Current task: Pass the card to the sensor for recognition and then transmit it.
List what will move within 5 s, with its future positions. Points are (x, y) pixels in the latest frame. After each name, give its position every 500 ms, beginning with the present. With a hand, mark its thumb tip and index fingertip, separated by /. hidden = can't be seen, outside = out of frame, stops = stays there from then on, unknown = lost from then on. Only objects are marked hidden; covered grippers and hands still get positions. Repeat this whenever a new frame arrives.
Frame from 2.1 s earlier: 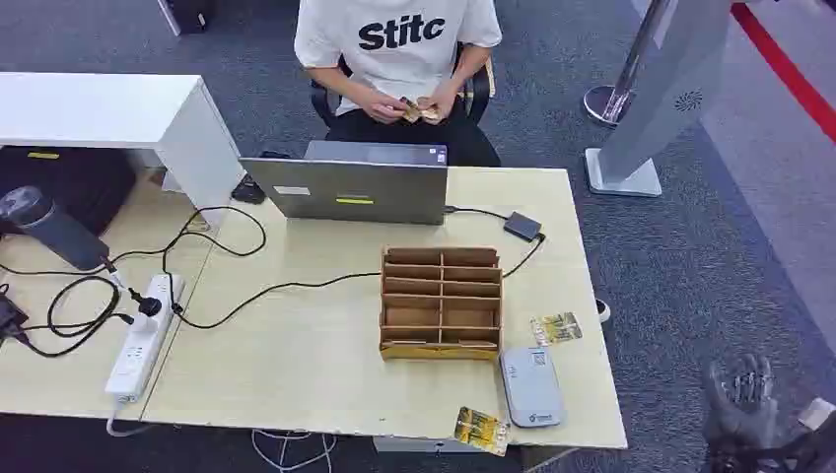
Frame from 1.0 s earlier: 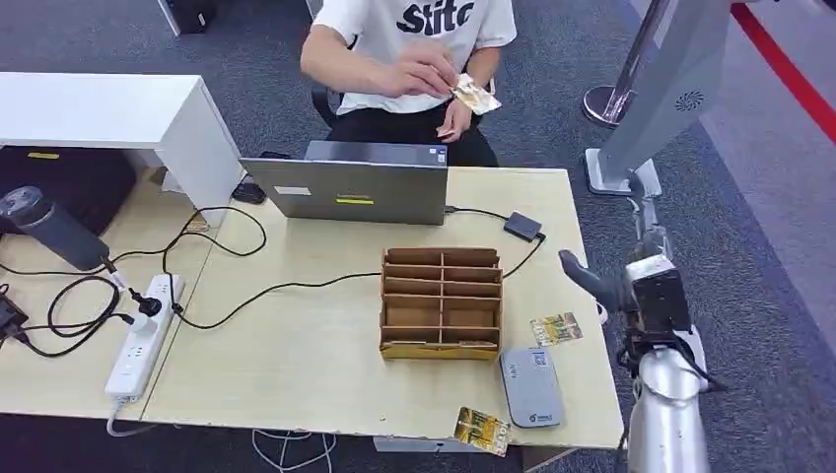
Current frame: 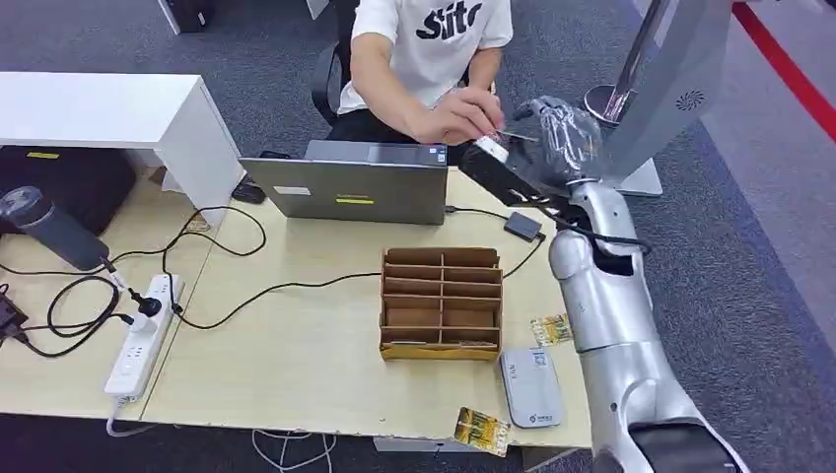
yellow printed card: (517, 136) (523, 149) (528, 162) (564, 229) (601, 324) (569, 365) (538, 381) (528, 388) (531, 386) (531, 370) (519, 291)
robot hand: (509, 141)/(515, 115) (516, 155)/(522, 131) (523, 168)/(530, 147) (559, 235)/(565, 215) (597, 330)/(600, 311) (566, 372)/(565, 351) (537, 388)/(533, 367) (530, 394)/(525, 373) (532, 393)/(527, 372) (532, 376)/(527, 355) (519, 297)/(518, 275)
human hand on the left: (491, 135)/(502, 127) (450, 121)/(455, 125) (410, 107)/(408, 124) (387, 98)/(384, 122) (392, 97)/(391, 121) (395, 100)/(395, 124) (395, 102)/(396, 127) (395, 102)/(397, 128) (395, 102)/(398, 128) (397, 103)/(401, 126) (404, 106)/(412, 118)
human hand on the right: (457, 120)/(461, 133) (425, 114)/(429, 131) (393, 108)/(398, 128) (378, 105)/(382, 126) (386, 105)/(388, 126) (389, 109)/(393, 128) (389, 112)/(395, 129) (389, 114)/(396, 131) (390, 114)/(397, 131) (392, 115)/(398, 131) (398, 121)/(401, 134)

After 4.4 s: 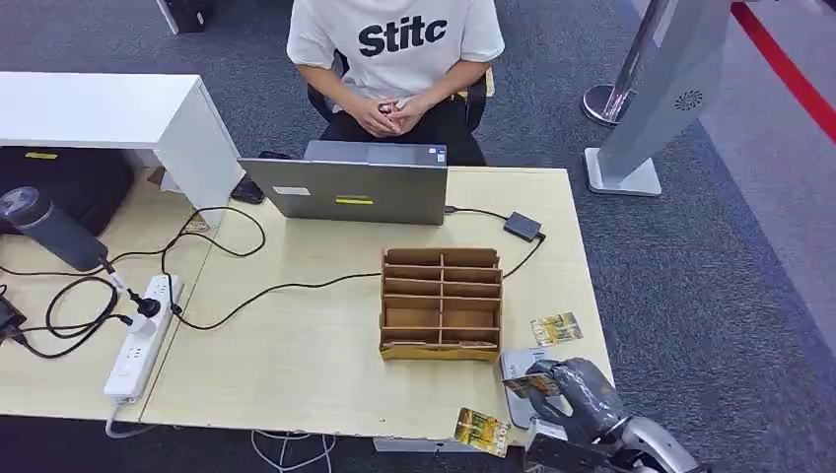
yellow printed card: (533, 385) (521, 307) (510, 229) (465, 129) (437, 129) (397, 111) (397, 132) hidden hidden hidden hidden
robot hand: (534, 392)/(529, 371) (521, 313)/(519, 291) (508, 234)/(510, 210) (464, 137)/(468, 107) (438, 147)/(439, 106) (422, 182)/(426, 98) (429, 273)/(432, 165) (439, 318)/(441, 220) (450, 364)/(450, 275) (457, 388)/(454, 309) (466, 383)/(457, 308)
human hand on the left: (396, 102)/(398, 128) (402, 105)/(410, 120) (409, 108)/(422, 111) (422, 116)/(413, 137) (425, 120)/(423, 138) (391, 105)/(385, 114) (397, 123)/(388, 134) (401, 117)/(396, 131) (405, 111)/(404, 128) stops
human hand on the right: (391, 114)/(397, 131) (397, 120)/(400, 134) (403, 127)/(403, 137) (414, 126)/(414, 138) (420, 117)/(417, 131) (414, 120)/(404, 132) (405, 125)/(397, 137) (405, 121)/(399, 134) stops

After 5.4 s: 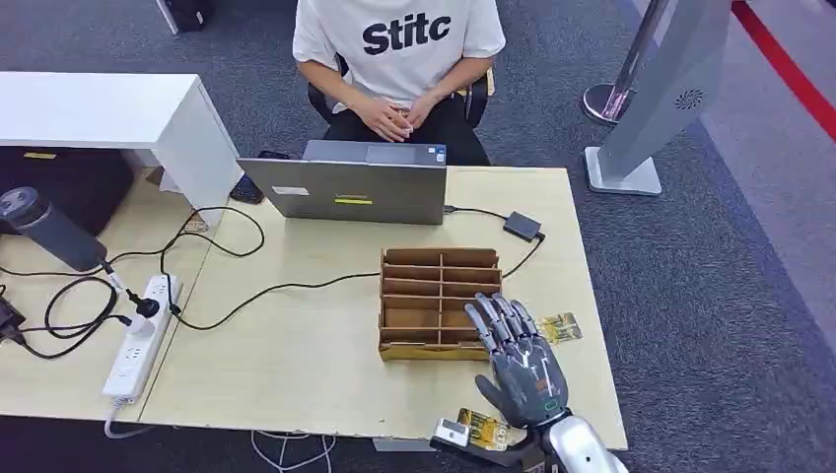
yellow printed card: (478, 344) (478, 344) (478, 344) (478, 344) (478, 344) (479, 345) (480, 347) (465, 306) (442, 242) (418, 172) (392, 128)
robot hand: (478, 379)/(468, 306) (478, 375)/(467, 303) (468, 376)/(457, 303) (461, 379)/(447, 307) (465, 378)/(453, 308) (472, 368)/(463, 320) (479, 359)/(473, 332) (464, 313)/(463, 292) (440, 249)/(443, 225) (418, 186)/(414, 159) (405, 199)/(403, 129)
human hand on the left: (408, 108)/(410, 129) (408, 108)/(411, 129) (408, 108)/(411, 129) (408, 108)/(411, 129) (408, 108)/(411, 129) (408, 108)/(411, 129) (408, 108)/(411, 129) (414, 125)/(412, 154) (425, 151)/(412, 191) (422, 162)/(409, 185) (401, 121)/(390, 131)

